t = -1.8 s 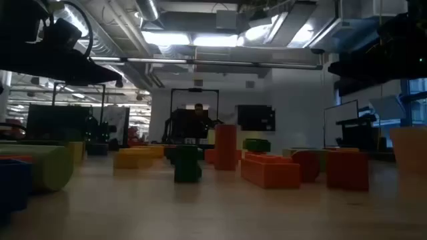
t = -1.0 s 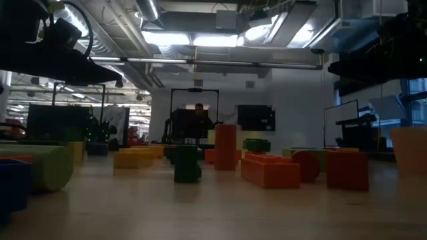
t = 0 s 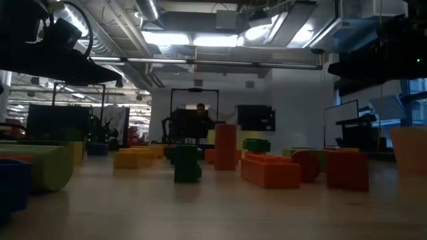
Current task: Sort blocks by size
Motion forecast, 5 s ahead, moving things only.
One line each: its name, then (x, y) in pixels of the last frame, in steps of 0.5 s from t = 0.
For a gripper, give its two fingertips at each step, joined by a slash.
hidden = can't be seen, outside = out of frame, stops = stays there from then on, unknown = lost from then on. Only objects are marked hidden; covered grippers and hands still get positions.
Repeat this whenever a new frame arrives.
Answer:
orange rectangular block: (341, 155) (341, 155) (341, 155) (341, 155) (341, 155) (341, 155) (340, 150) (339, 143) (372, 107) (416, 106) hidden
robot's left gripper: (121, 78)/(119, 78) (121, 80)/(120, 76) (121, 80)/(120, 76) (120, 81)/(120, 76) (120, 81)/(120, 76) (120, 81)/(120, 76) (120, 81)/(120, 76) (120, 81)/(120, 76) (120, 81)/(120, 76) (120, 81)/(120, 75) (115, 75)/(115, 68)
robot's right gripper: (328, 71)/(327, 74) (329, 59)/(328, 64) (330, 38)/(329, 45) (337, 89)/(336, 90) (351, 137)/(347, 134) (354, 153)/(350, 151) (349, 154)/(347, 153) (354, 137)/(351, 136) (405, 88)/(403, 93) outside outside

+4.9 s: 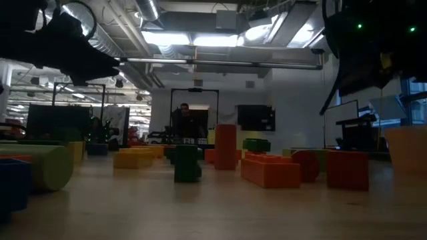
dark green block: (67, 136) (67, 136) (67, 136) (67, 136) (67, 136) (67, 136) (67, 136) (67, 136) (66, 136) (65, 137) (61, 128)
robot's left gripper: (118, 73)/(119, 66) (107, 72)/(104, 63) (111, 89)/(106, 81) (122, 94)/(118, 87) (79, 102)/(67, 98) (74, 120)/(58, 117) (77, 123)/(61, 120) (79, 124)/(63, 121) (72, 136)/(56, 134) (66, 138)/(56, 137) (50, 115)/(40, 110)
robot's right gripper: outside outside (415, 83)/(405, 86) (369, 87)/(358, 88) (349, 86)/(338, 88) (344, 86)/(333, 87) stops

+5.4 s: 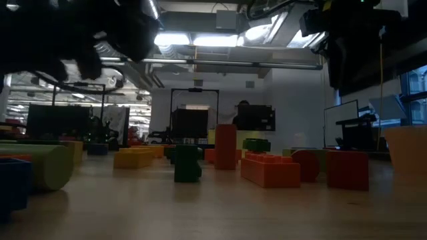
flat yellow block: hidden hidden hidden hidden hidden hidden hidden hidden (181, 74) (218, 81) (225, 112)
robot's left gripper: outside outside outside outside (1, 98)/outside outside outside outside (132, 74)/(132, 68) (214, 81)/(218, 79) (221, 110)/(225, 111)
robot's right gripper: (344, 86)/(334, 87) (342, 85)/(332, 87) (340, 85)/(330, 87) (341, 85)/(330, 87) (341, 85)/(330, 87) (341, 85)/(329, 87) (341, 85)/(329, 87) (341, 85)/(329, 87) (336, 84)/(324, 85) (334, 84)/(321, 85) (316, 76)/(307, 80)

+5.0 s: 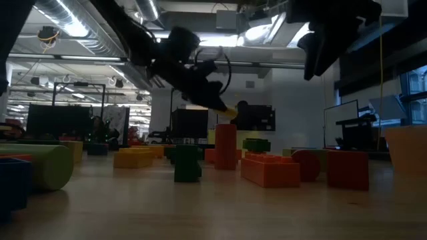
yellow-green arch block: (306, 159) (306, 159) (306, 159) (306, 159) (305, 159) (304, 158) (294, 122) (280, 90) hidden hidden hidden
robot's left gripper: (221, 110)/(225, 111) (216, 115)/(223, 117) (216, 116)/(224, 117) (216, 116)/(224, 117) (216, 116)/(224, 117) (216, 115)/(223, 116) (207, 86)/(213, 87) (171, 81)/(175, 79) (155, 92)/(157, 89) (152, 111)/(156, 108) (141, 141)/(150, 142)
robot's right gripper: (316, 76)/(307, 80) (311, 95)/(302, 103) (317, 125)/(305, 132) (323, 139)/(309, 140) (323, 153)/(308, 152) (312, 164)/(303, 163) (299, 125)/(291, 124) (284, 95)/(280, 91) (281, 110)/(280, 106) (277, 114)/(275, 110) (273, 112)/(270, 108)

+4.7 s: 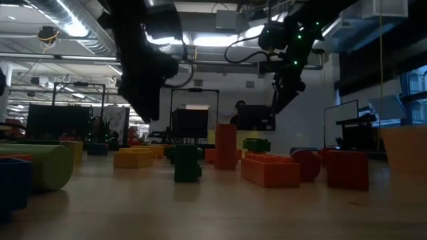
robot's left gripper: (148, 125)/(155, 123) (139, 146)/(148, 147) (138, 152)/(143, 155) (131, 118)/(132, 117) outside outside outside outside outside outside outside
robot's right gripper: (275, 113)/(273, 109) (272, 112)/(269, 108) (272, 112)/(269, 108) (271, 111)/(268, 109) (271, 110)/(268, 110) (278, 112)/(275, 113) (278, 112)/(275, 113) (279, 112)/(276, 113) (279, 112)/(276, 113) (279, 112)/(275, 113) (262, 98)/(258, 104)

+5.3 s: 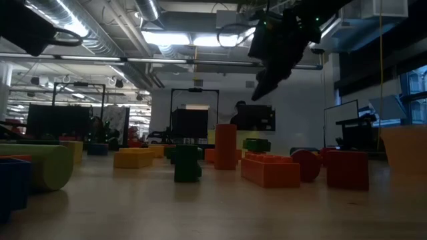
robot's right gripper: (256, 91)/(251, 98) (182, 17)/(175, 25) (93, 22)/(101, 35) (22, 31)/(40, 49) outside/(19, 35) outside/(20, 66) outside/(8, 75) outside/(13, 48) outside/(17, 77) outside/(31, 76) (2, 71)/(34, 80)

